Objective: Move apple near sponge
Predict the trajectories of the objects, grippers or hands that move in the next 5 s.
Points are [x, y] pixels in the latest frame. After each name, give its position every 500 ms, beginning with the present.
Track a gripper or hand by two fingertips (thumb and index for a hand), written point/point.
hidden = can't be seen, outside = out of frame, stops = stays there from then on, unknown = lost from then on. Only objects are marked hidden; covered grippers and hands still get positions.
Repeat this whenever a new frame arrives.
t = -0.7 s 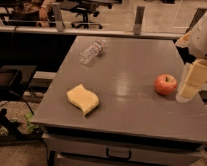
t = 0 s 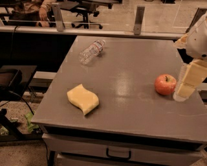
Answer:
red apple: [166, 85] [166, 85] [166, 85] [166, 85] [163, 83] [159, 82] [155, 80] [139, 78] [126, 80] [116, 82] [110, 85]
robot gripper: [179, 99]/[175, 45] [174, 98]/[172, 51] [170, 98]/[169, 56] [171, 100]/[169, 61] [167, 98]/[166, 65] [161, 94]/[160, 68] [156, 90]/[154, 72] [140, 88]/[138, 70] [127, 89]/[125, 71] [118, 92]/[114, 74] [113, 94]/[109, 76]
human hand: [40, 18]/[43, 20] [40, 18]/[43, 21] [40, 18]/[43, 21] [39, 17]/[42, 20] [41, 14]/[44, 17] [45, 10]/[48, 13] [49, 6]/[52, 9] stops

